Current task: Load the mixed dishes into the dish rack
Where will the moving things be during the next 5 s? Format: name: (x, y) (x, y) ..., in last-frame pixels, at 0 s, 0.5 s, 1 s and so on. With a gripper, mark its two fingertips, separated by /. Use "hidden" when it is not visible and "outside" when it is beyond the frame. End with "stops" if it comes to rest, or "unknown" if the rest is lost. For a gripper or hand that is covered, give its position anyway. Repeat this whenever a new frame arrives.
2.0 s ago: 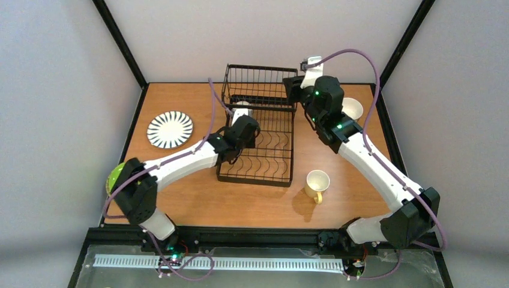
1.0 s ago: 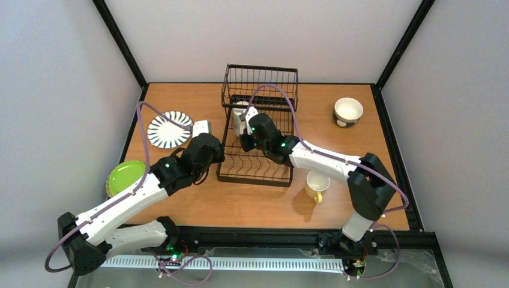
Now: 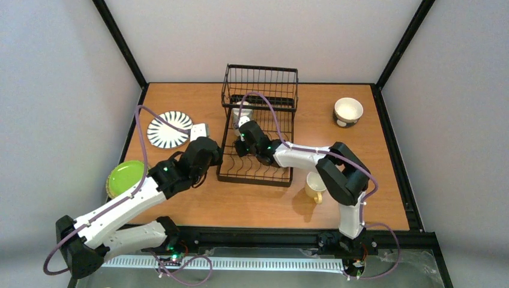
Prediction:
black wire dish rack: (258, 125) (258, 125) (258, 125) (258, 125) (258, 125) (258, 125) (258, 125) (258, 125) (258, 125) (265, 133) (271, 139)
tall white patterned mug: (243, 119) (244, 117) (244, 115) (244, 114) (244, 114) (244, 114) (244, 114) (243, 113) (243, 113) (248, 119) (253, 124)
left gripper: (211, 161)/(220, 162) (211, 162)/(220, 164) (212, 163)/(220, 165) (212, 164)/(221, 165) (213, 164)/(222, 165) (213, 164)/(222, 165) (213, 164)/(222, 165) (213, 164)/(222, 165) (213, 165)/(222, 166) (218, 165)/(227, 167) (221, 166)/(230, 168)
right gripper: (236, 142)/(239, 150) (236, 140)/(240, 148) (236, 139)/(240, 146) (236, 137)/(240, 145) (238, 137)/(242, 144) (241, 136)/(245, 144) (241, 134)/(245, 142) (237, 132)/(241, 140) (236, 130)/(240, 138) (257, 146)/(260, 154) (269, 156)/(273, 164)

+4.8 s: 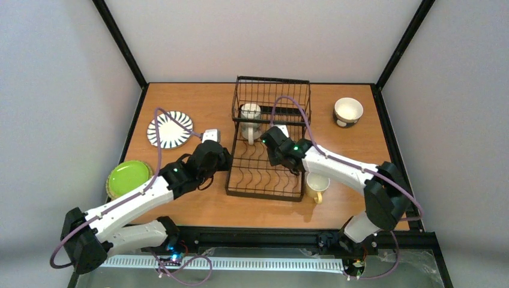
black wire dish rack: (269, 138) (274, 140) (274, 140) (274, 140) (274, 140) (274, 140) (272, 137) (269, 131) (266, 127) stops
left gripper: (220, 165)/(230, 167) (222, 168)/(231, 169) (224, 169)/(234, 170) (228, 170)/(238, 171) (233, 170)/(243, 171) (237, 164)/(245, 165) (236, 158)/(242, 159) (233, 152)/(238, 152) (231, 149)/(236, 150) stops
right gripper: (269, 155)/(272, 163) (270, 157)/(274, 165) (267, 158)/(270, 166) (268, 169)/(272, 177) (270, 174)/(274, 182) (276, 172)/(280, 180) (282, 168)/(286, 176) (289, 164)/(292, 172) (299, 162)/(302, 170) (305, 165)/(309, 172) (306, 168)/(310, 175)

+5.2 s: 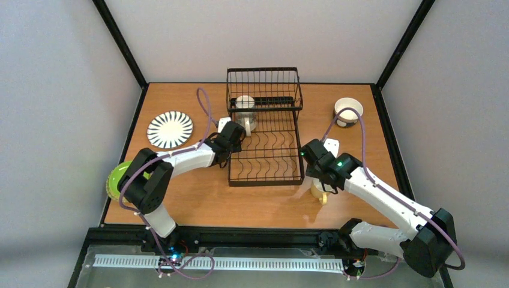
yellow mug: (323, 185) (323, 185) (323, 185) (323, 185) (324, 185) (323, 182) (321, 174) (318, 167) (302, 155) (278, 142) (260, 136)
right gripper: (306, 169)/(310, 176) (305, 169)/(310, 177) (305, 173)/(313, 179) (307, 177)/(314, 180) (309, 179)/(315, 181) (309, 177)/(314, 178) (307, 170)/(312, 171) (305, 163)/(309, 164) (293, 151)/(297, 153) (273, 136)/(277, 140) (259, 127)/(261, 132)

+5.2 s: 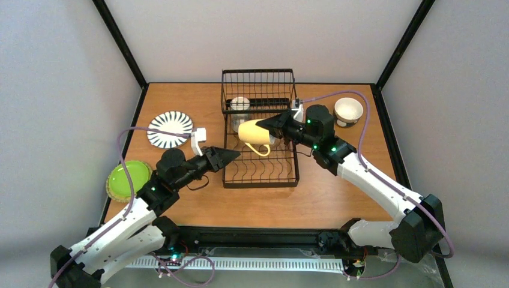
yellow mug: (254, 134) (247, 137) (243, 137) (241, 138) (239, 138) (238, 137) (237, 135) (237, 133) (234, 135) (227, 135) (226, 137)
right gripper: (255, 123)/(257, 130) (249, 124)/(251, 130) (246, 124)/(248, 130) (244, 125)/(246, 130) (243, 124)/(244, 130) (242, 124)/(243, 130) (242, 123)/(244, 128) (243, 121)/(245, 127) (244, 124)/(245, 130) (245, 129)/(246, 136) (253, 132)/(255, 138)

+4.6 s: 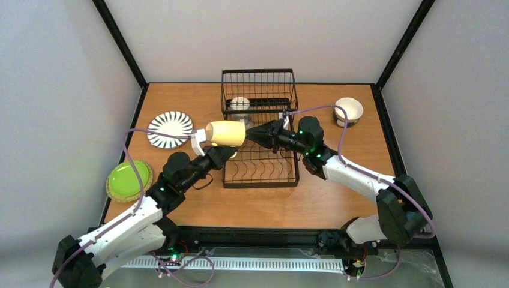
yellow mug: (226, 135) (227, 137) (238, 141) (254, 141) (263, 140) (271, 139) (276, 136) stops
left gripper: (235, 148)/(236, 150) (235, 150)/(236, 152) (241, 154)/(243, 156) (254, 156)/(257, 157) (262, 156)/(265, 156) (269, 154)/(272, 155) (273, 151)/(276, 152) (271, 149)/(275, 150) (271, 147)/(274, 148) (270, 147)/(276, 148) (268, 148)/(279, 150)
right gripper: (246, 130)/(247, 137) (254, 132)/(257, 138) (272, 122)/(276, 126) (285, 116)/(285, 124) (293, 109)/(292, 119) (301, 102)/(298, 112) (307, 95)/(303, 107) stops

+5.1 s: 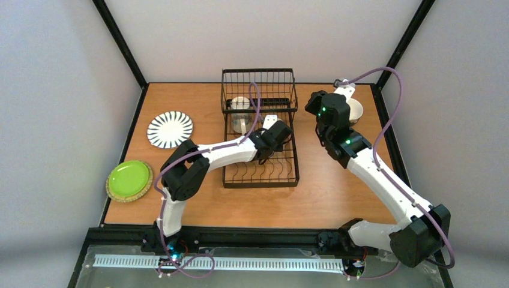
left gripper: (268, 148)/(279, 150) (266, 154)/(278, 156) (254, 161)/(267, 162) (241, 169)/(253, 169) (237, 171)/(249, 171) (237, 171)/(249, 171) (238, 170)/(250, 170) (239, 169)/(251, 170) (241, 168)/(252, 169) (242, 167)/(254, 169) (245, 165)/(256, 167)
right gripper: (310, 96)/(305, 107) (317, 104)/(312, 116) (303, 126)/(299, 137) (289, 145)/(286, 154) (278, 149)/(275, 158) (273, 147)/(270, 155) (271, 144)/(269, 153) (270, 141)/(268, 150) (270, 139)/(268, 147) (271, 137)/(269, 145) (273, 136)/(271, 144)

